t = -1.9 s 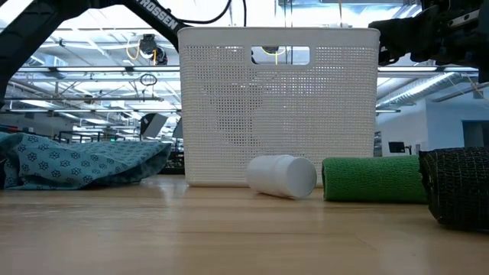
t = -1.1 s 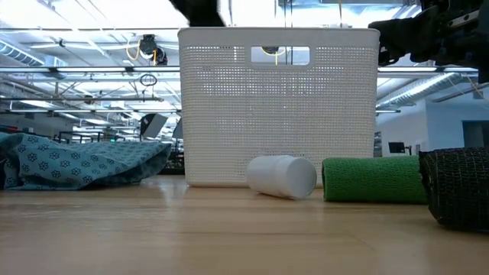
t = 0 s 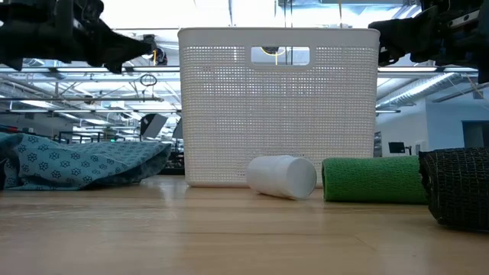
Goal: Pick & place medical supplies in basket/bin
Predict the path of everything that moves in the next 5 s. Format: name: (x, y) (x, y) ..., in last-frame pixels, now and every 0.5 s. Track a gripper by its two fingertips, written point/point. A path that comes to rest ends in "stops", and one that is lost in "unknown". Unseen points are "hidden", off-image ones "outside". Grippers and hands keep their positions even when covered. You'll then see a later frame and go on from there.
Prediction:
green bandage roll: (380, 180) (380, 180) (380, 180) (380, 180) (380, 180) (380, 180) (380, 180) (380, 180) (377, 153) (382, 97) (404, 60)
robot's left gripper: (152, 47)/(152, 46) (149, 57)/(149, 56) (152, 51)/(151, 51) (152, 50)/(152, 49) (152, 50)/(151, 50) (151, 58)/(151, 58) (151, 57)/(151, 57) (151, 58)/(151, 57) (151, 58)/(151, 57) (150, 63)/(150, 63) (150, 65)/(150, 64)
robot's right gripper: (368, 37)/(368, 37) (368, 37)/(368, 37) outside outside outside (390, 106)/(368, 105) (414, 136)/(387, 134) (417, 203)/(391, 193) (401, 194)/(387, 189) (396, 54)/(386, 60) outside

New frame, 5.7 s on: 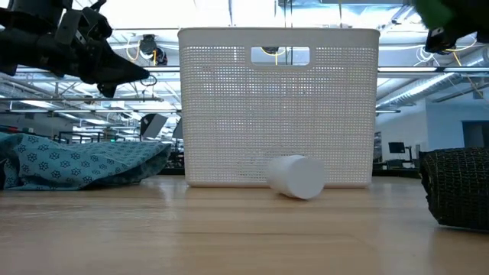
white pill bottle: (296, 176) (305, 176) (295, 176) (275, 176) (267, 176) (276, 176) (294, 176) (291, 176) (279, 176) (270, 176) (275, 176)
robot's right gripper: (435, 8)/(428, 12) outside outside (290, 22)/(290, 24) (267, 111)/(269, 112) (270, 135)/(271, 135) (267, 131)/(273, 134) (270, 64)/(274, 73) outside outside (390, 9)/(390, 9)

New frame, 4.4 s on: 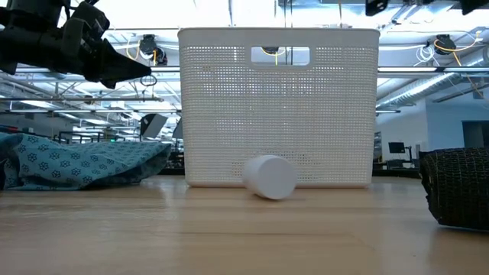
white pill bottle: (270, 176) (271, 176) (285, 176) (296, 176) (292, 176) (279, 176) (274, 176) (277, 176) (290, 176) (290, 176) (282, 176)
robot's left gripper: (152, 70)/(152, 70) (152, 73)/(152, 72) (151, 76)/(151, 76) (151, 76)/(151, 76) (151, 77)/(151, 77) (150, 80)/(150, 80) stops
robot's right gripper: outside (384, 4)/(383, 4) (414, 20)/(414, 21) (411, 27)/(411, 27) outside outside outside/(419, 14) (466, 93)/(433, 118) outside/(452, 185) (483, 58)/(442, 99) outside

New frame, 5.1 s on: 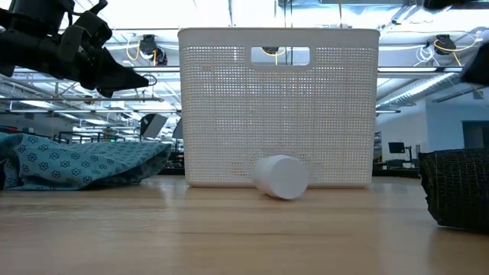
black bandage roll: (466, 190) (466, 147) (447, 92) hidden hidden hidden hidden hidden hidden hidden hidden
robot's left gripper: (150, 82)/(150, 82) (150, 82)/(150, 81) (150, 82)/(149, 82) (150, 81)/(150, 80) (151, 74)/(151, 74) (152, 74)/(151, 74) (152, 72)/(152, 72) (151, 75)/(151, 74) (151, 78)/(151, 77) (151, 78)/(150, 78) (150, 83)/(150, 83)
robot's right gripper: outside outside (487, 13)/(462, 28) outside (433, 9)/(420, 15) outside outside (260, 83)/(259, 84) (288, 97)/(286, 100) (300, 115)/(295, 115) (278, 111)/(274, 110)

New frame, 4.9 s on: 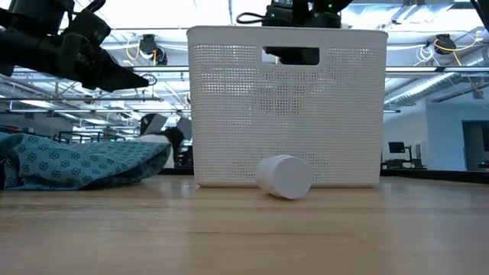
robot's right gripper: (287, 114)/(282, 114) (253, 112)/(252, 112) (241, 124)/(243, 127) (243, 137)/(245, 140) (244, 144)/(246, 146) (241, 144)/(243, 147) (239, 140)/(243, 149) (249, 79)/(249, 90) (300, 14)/(300, 14) (332, 35)/(332, 35) (351, 33)/(350, 33)

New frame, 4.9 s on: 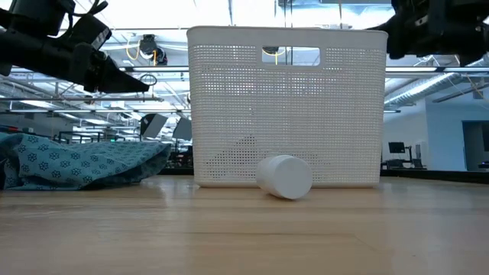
robot's left gripper: (150, 87)/(150, 87) (150, 88)/(150, 88) (150, 88)/(149, 88) (215, 22)/(214, 22) (287, 52)/(264, 64) (296, 132)/(237, 166) (319, 140)/(252, 174) (321, 150)/(250, 180) (300, 194)/(252, 211) (297, 174)/(262, 190) outside/(228, 7)
robot's right gripper: (347, 39)/(347, 39) (373, 32)/(373, 32) (372, 43)/(372, 43) (372, 46)/(372, 46) (374, 43)/(374, 43) (372, 46)/(372, 46) (371, 49)/(371, 49) stops

